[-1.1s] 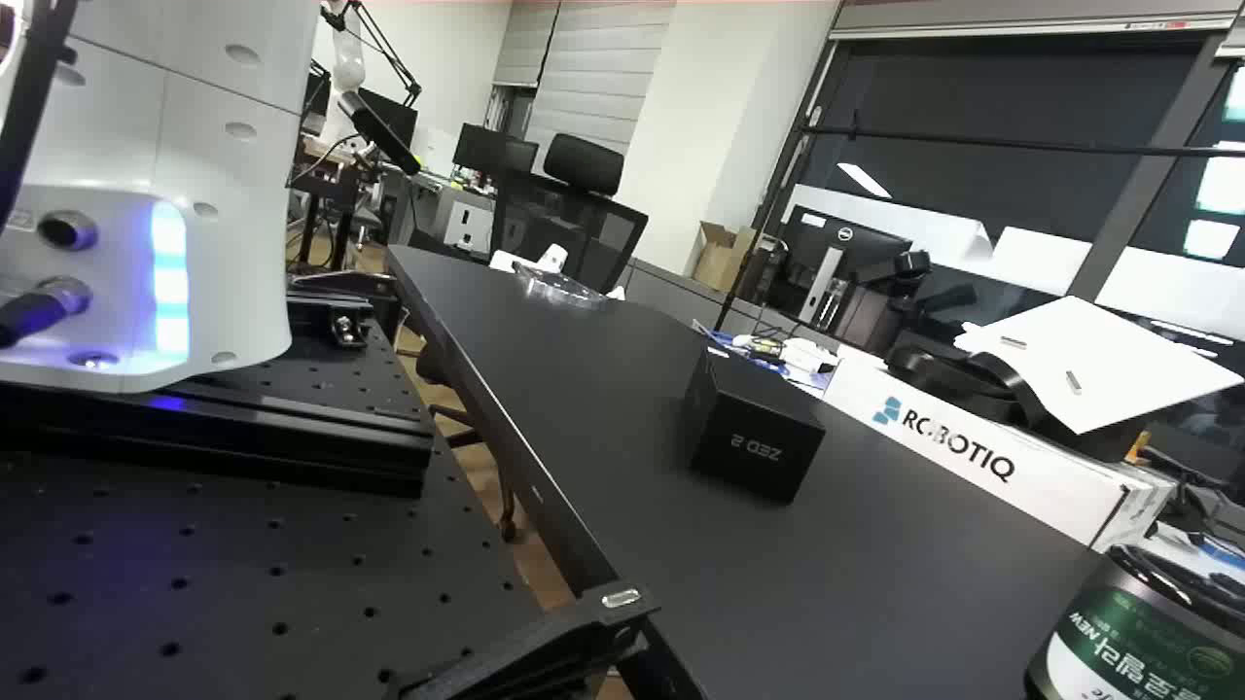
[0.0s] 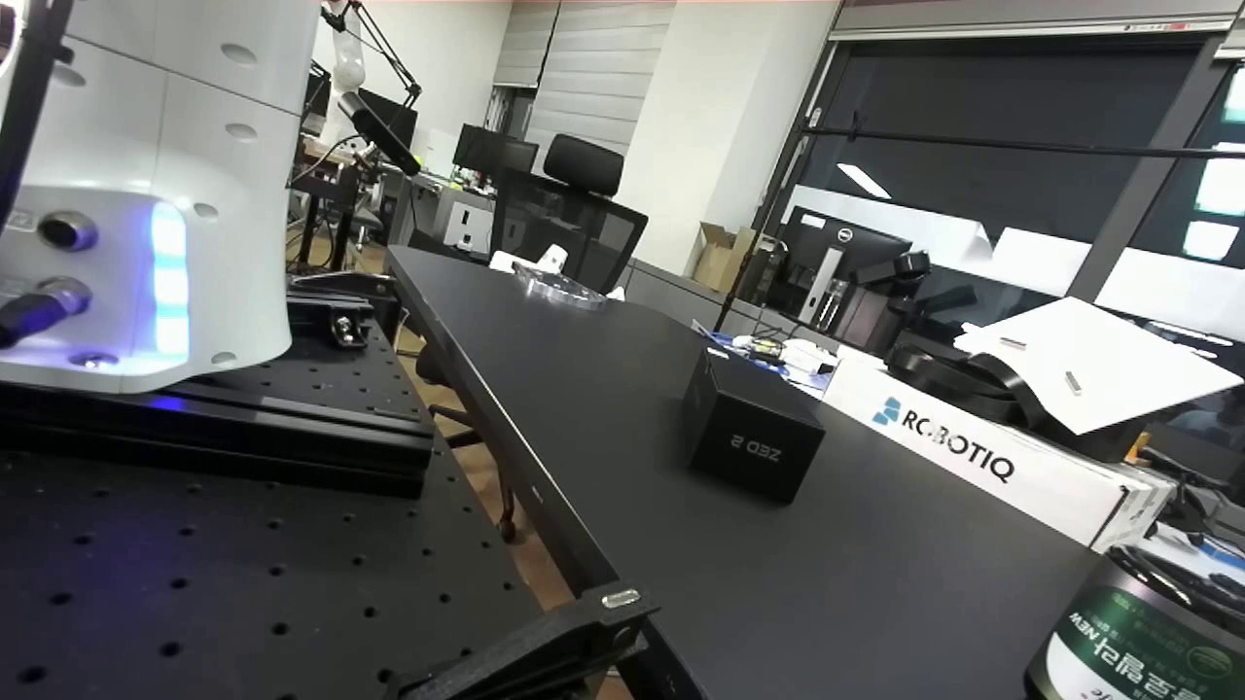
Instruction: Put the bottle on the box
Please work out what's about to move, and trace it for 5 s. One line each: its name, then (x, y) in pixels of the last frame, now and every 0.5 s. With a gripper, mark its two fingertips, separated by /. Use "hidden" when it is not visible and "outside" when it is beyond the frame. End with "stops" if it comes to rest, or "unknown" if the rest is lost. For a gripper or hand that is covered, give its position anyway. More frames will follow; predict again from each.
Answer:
green-labelled bottle: (1136, 667) (1136, 667) (1136, 667) (1136, 667) (1136, 667) (1136, 667) (1136, 667) (1137, 667) (1113, 622) (1000, 445) (883, 307)
black two-finger gripper: outside (1122, 44)/(1243, 83) (1176, 237)/(1243, 304) (1184, 373)/(1243, 460) (1171, 415)/(1243, 507) (1135, 435)/(1243, 530) (1078, 501)/(1243, 600) (1084, 556)/(1243, 652) (1064, 534)/(1213, 611) (967, 372)/(1083, 423) (854, 251)/(943, 277)

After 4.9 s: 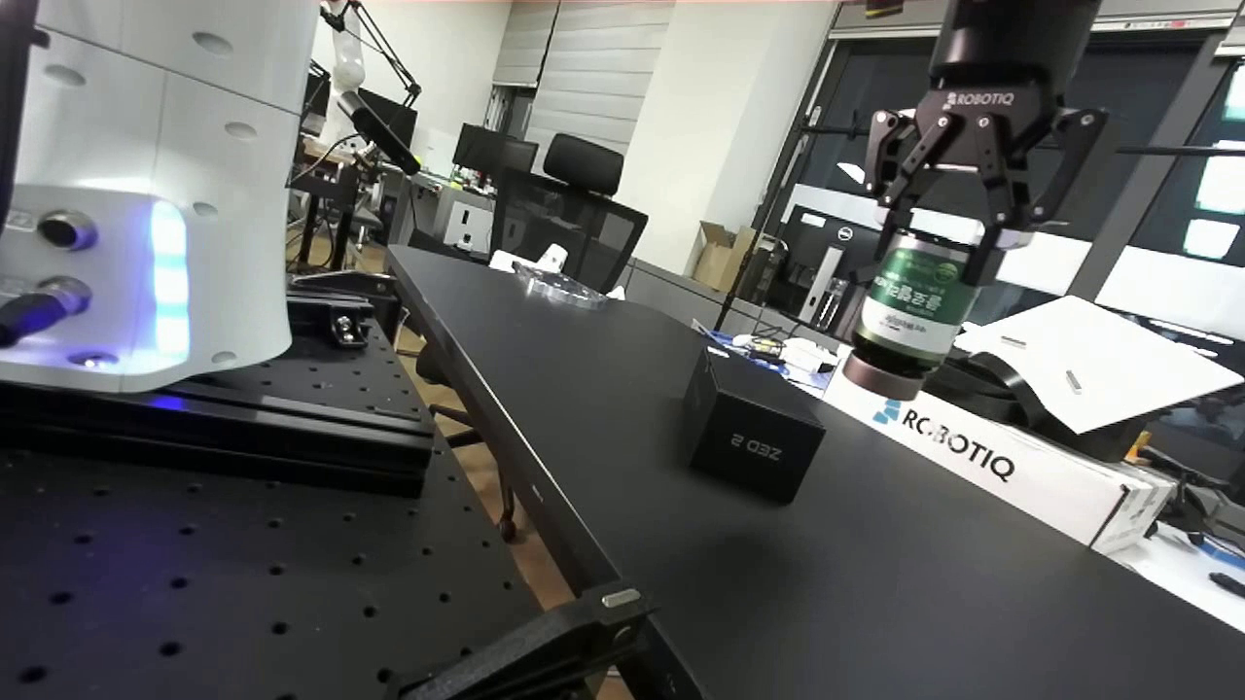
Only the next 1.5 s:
green-labelled bottle: (910, 315) (808, 284) (753, 301) (751, 319)
black two-finger gripper: (881, 257)/(975, 284) (781, 234)/(855, 258) (735, 255)/(796, 278) (734, 261)/(813, 288)

